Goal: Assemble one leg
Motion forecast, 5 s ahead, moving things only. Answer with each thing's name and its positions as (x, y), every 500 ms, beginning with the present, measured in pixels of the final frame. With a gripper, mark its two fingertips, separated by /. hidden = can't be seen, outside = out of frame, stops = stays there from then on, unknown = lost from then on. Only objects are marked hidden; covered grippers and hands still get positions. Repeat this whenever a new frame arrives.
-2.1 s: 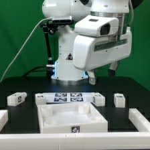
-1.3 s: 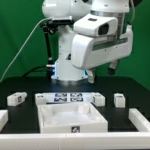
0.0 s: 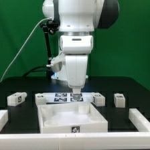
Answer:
white square tabletop: (70, 118) (70, 118) (70, 118) (70, 118) (69, 119) (69, 119) (77, 120) (99, 121) (102, 121) (106, 122) (107, 122)
gripper: (77, 98)/(78, 90) (78, 102)/(73, 94) (71, 105)/(67, 98) (66, 115)/(63, 105) (65, 113)/(64, 109) (65, 111)/(64, 110) (75, 111)/(75, 110) (98, 113)/(98, 112) (102, 114)/(102, 113) (103, 117)/(101, 110) (104, 118)/(100, 108)

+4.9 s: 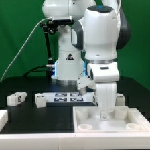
gripper: (104, 118)/(100, 109) (103, 105)/(101, 97) (102, 102)/(103, 95) (101, 102)/(114, 96) (106, 100)/(126, 96) (111, 98)/(132, 97) (112, 96)/(133, 96) (111, 94)/(131, 93) (110, 98)/(129, 97) (111, 99)/(130, 99) (116, 99)/(125, 99)

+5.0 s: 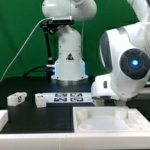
white table leg with tags: (120, 100) (120, 100) (124, 95) (127, 90) (130, 86) (132, 88) (127, 89) (124, 92) (126, 95) (130, 101) (135, 109)
gripper: (116, 99)/(125, 99) (116, 99)/(125, 99) (119, 87)/(127, 87) (119, 95)/(129, 94) (126, 85)/(136, 84) (125, 91)/(135, 89) (122, 89)/(132, 87) (118, 93)/(128, 91) (119, 95)/(130, 93) (121, 101)/(132, 99) (128, 108)/(139, 106)

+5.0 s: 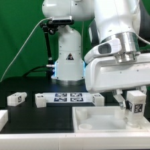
white table leg with tags: (135, 109) (134, 113) (133, 112) stops
gripper: (128, 108)/(139, 106) (127, 113)/(137, 111) (122, 114)/(141, 111) (120, 114)/(143, 110) (120, 102)/(144, 99) (123, 106)/(148, 100) (119, 108)/(145, 102) (123, 108)/(139, 104) (126, 107)/(139, 106) (127, 106)/(138, 107) (128, 105)/(136, 108)

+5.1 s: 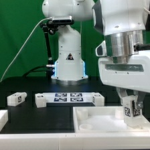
gripper: (128, 105)/(136, 108) (122, 105)/(146, 108) (123, 106)/outside (124, 109)/(143, 107) (127, 108)/(140, 107) (127, 108)/(139, 109) (131, 108)/(139, 110) (131, 106)/(142, 111) (123, 107)/(147, 110) (123, 109)/outside (121, 111)/(147, 108)

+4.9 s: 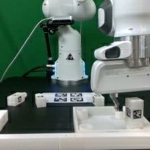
gripper: (122, 111)/(148, 108) (126, 110)/(143, 108) (128, 110)/(141, 109) (129, 109)/(140, 111) (132, 108)/(140, 111) (127, 107)/(145, 112) (123, 109)/outside (123, 110)/(149, 107) (123, 111)/(146, 106) (128, 110)/(140, 108) (128, 109)/(141, 110)

